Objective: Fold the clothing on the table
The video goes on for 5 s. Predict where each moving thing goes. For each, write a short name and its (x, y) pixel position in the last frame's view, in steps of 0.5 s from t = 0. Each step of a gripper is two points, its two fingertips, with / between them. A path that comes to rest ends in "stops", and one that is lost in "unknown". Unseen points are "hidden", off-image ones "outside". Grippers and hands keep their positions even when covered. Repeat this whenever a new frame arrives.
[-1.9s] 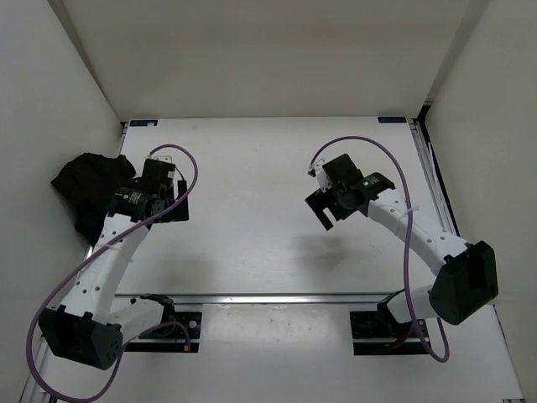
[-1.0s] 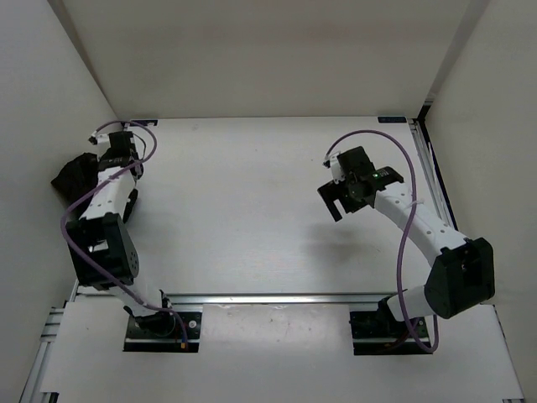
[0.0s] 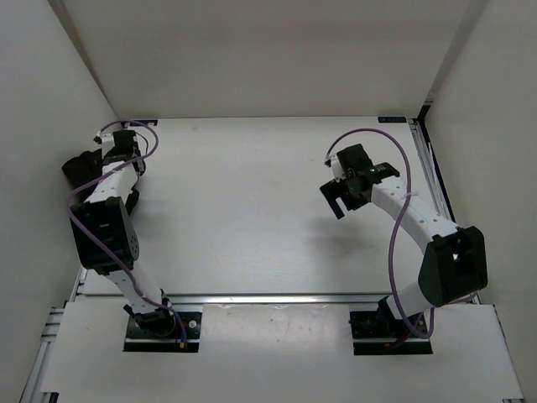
black pleated skirt: (99, 183) (227, 180) (301, 177) (310, 176) (315, 174) (323, 170) (332, 166) (338, 169) (317, 165) (294, 160) (282, 158)
robot's left gripper: (106, 188)/(106, 188) (240, 170)/(266, 178) (203, 144)/(233, 149) (214, 196)/(235, 212) (246, 200)/(267, 211) (268, 203)/(268, 203) (318, 142)/(318, 142) (338, 119)/(338, 119) (327, 117)/(327, 117) (286, 99)/(286, 99) (290, 103)/(290, 103)
robot's right gripper: (340, 214)/(364, 200) (358, 216)/(385, 205) (352, 220)/(380, 210) (349, 216)/(376, 206) (356, 215)/(384, 206) (361, 216)/(390, 207) (345, 207)/(370, 198) (330, 173)/(354, 162) (316, 194)/(342, 183) (305, 204)/(331, 193) (280, 211)/(305, 199)

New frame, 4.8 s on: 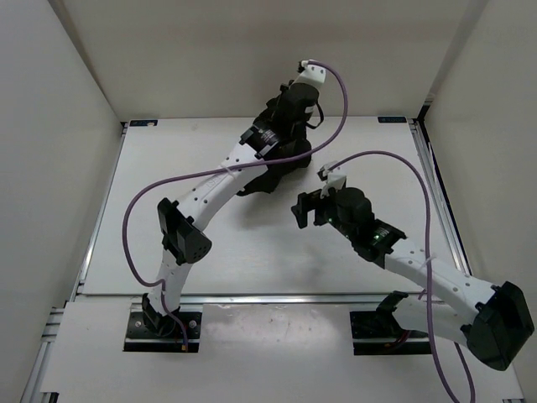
black pleated skirt: (279, 156) (287, 160) (295, 164) (292, 161) (300, 171) (300, 158) (309, 135) (305, 168) (300, 199) stops
robot's left gripper: (286, 101)/(286, 101) (289, 103)/(289, 103) (294, 105)/(294, 105) (259, 115)/(259, 115) (257, 135)/(257, 135) (264, 130)/(264, 130) (269, 83)/(269, 83) (223, 219)/(248, 229) (224, 197)/(250, 204) (208, 218)/(233, 216) (196, 220)/(221, 215)
robot's right gripper: (292, 207)/(318, 197) (260, 206)/(288, 195) (276, 195)/(300, 189) (325, 179)/(325, 179) (341, 166)/(341, 166) (349, 162)/(349, 162) (354, 118)/(354, 118) (356, 220)/(371, 202) (361, 199)/(377, 190) (333, 242)/(344, 220) (319, 258)/(323, 235)

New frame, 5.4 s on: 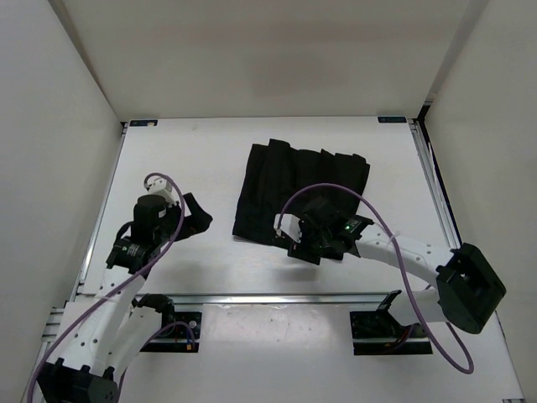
black pleated skirt: (300, 199) (300, 199) (301, 198) (305, 198) (315, 197) (321, 198) (327, 199) (333, 200) stops
robot's left gripper: (186, 225)/(210, 217) (181, 227)/(205, 219) (180, 227)/(204, 220) (180, 227)/(203, 220) (183, 226)/(206, 219) (197, 222)/(220, 215) (256, 223)/(277, 221) (296, 242)/(315, 238) (297, 249)/(302, 248) (247, 233)/(247, 233) (212, 236)/(212, 236)
robot's right gripper: (301, 257)/(305, 235) (298, 252)/(301, 235) (302, 245)/(306, 229) (313, 245)/(319, 229) (344, 233)/(344, 233) (388, 248)/(404, 239) (384, 225)/(410, 216) (371, 217)/(392, 213) (363, 219)/(363, 219) (315, 232)/(315, 232) (305, 246)/(305, 246)

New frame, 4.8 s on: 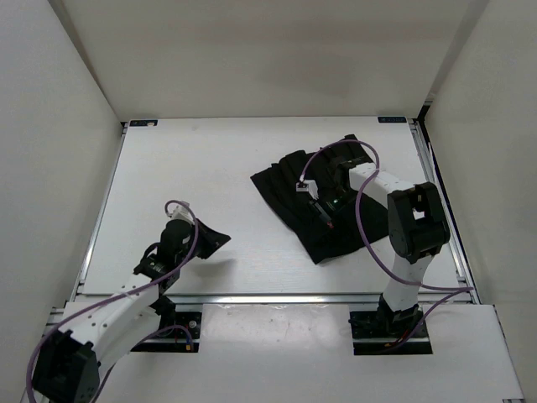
black pleated skirt: (333, 200) (333, 200) (334, 199) (335, 198) (336, 197) (336, 197) (321, 201) (308, 207) (297, 209) (285, 168) (282, 172)
robot's left gripper: (228, 237)/(228, 237) (206, 238)/(206, 238) (214, 242)/(214, 242) (270, 236)/(284, 229) (301, 241)/(314, 235) (313, 241)/(313, 241) (282, 230)/(282, 230) (266, 243)/(266, 243) (255, 244)/(255, 244) (242, 175)/(242, 175) (242, 177)/(242, 177)
robot's right gripper: (310, 240)/(310, 240) (311, 245)/(311, 245) (321, 239)/(321, 239) (340, 195)/(348, 192) (359, 194)/(367, 192) (364, 197)/(373, 195) (363, 207)/(380, 210) (359, 229)/(378, 237) (363, 235)/(363, 235) (339, 169)/(339, 169) (346, 180)/(346, 180)

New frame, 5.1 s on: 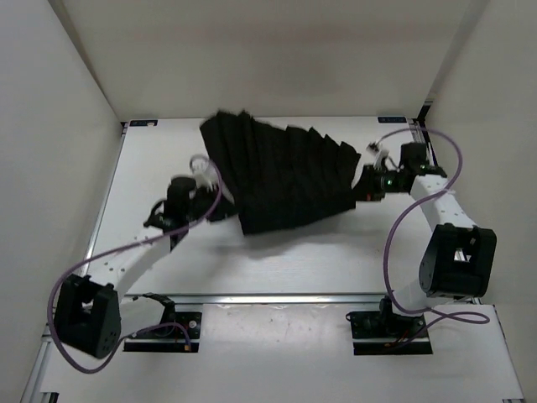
black pleated skirt: (282, 174) (278, 223) (282, 225) (286, 227) (288, 228) (288, 226) (289, 225) (289, 225) (286, 222) (279, 212) (279, 212)
robot's left gripper: (241, 208)/(241, 208) (222, 254)/(222, 254) (210, 256)/(226, 248) (238, 266)/(239, 266) (263, 244)/(263, 244) (261, 222)/(261, 222) (254, 213)/(254, 213) (233, 226)/(233, 226) (223, 215)/(223, 215) (224, 192)/(224, 192) (217, 220)/(235, 219)
robot's right gripper: (345, 198)/(345, 198) (345, 251)/(345, 251) (345, 249)/(363, 246) (354, 235)/(356, 235) (363, 228)/(363, 228) (367, 221)/(367, 221) (368, 224)/(369, 224) (367, 222)/(368, 222) (369, 219)/(370, 219) (363, 218)/(378, 217) (348, 235)/(366, 238)

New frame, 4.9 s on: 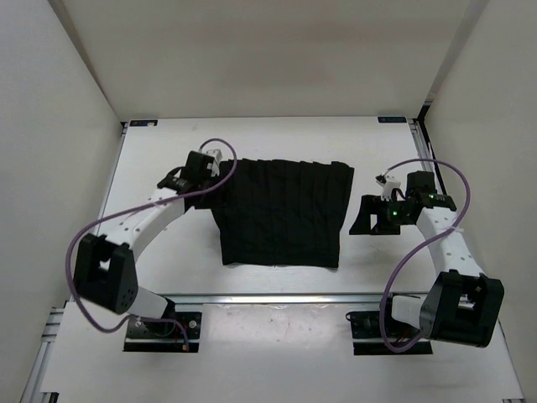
black pleated skirt: (279, 212) (279, 212) (279, 212) (279, 212) (279, 212) (279, 212) (278, 210) (283, 208) (288, 197) (294, 183) (295, 174)
robot's left gripper: (215, 206)/(235, 205) (220, 259)/(234, 255) (224, 262)/(233, 257) (222, 268)/(229, 264) (221, 266)/(230, 259) (228, 264)/(230, 263) (227, 262)/(227, 262) (236, 243)/(236, 243) (239, 216)/(239, 216) (243, 185)/(243, 185) (251, 126)/(263, 110)
robot's right gripper: (350, 232)/(369, 232) (339, 241)/(358, 244) (338, 248)/(353, 253) (332, 255)/(344, 259) (329, 256)/(342, 259) (330, 257)/(341, 259) (336, 252)/(336, 252) (346, 236)/(346, 236) (348, 212)/(348, 212) (348, 198)/(348, 198) (343, 144)/(357, 151)

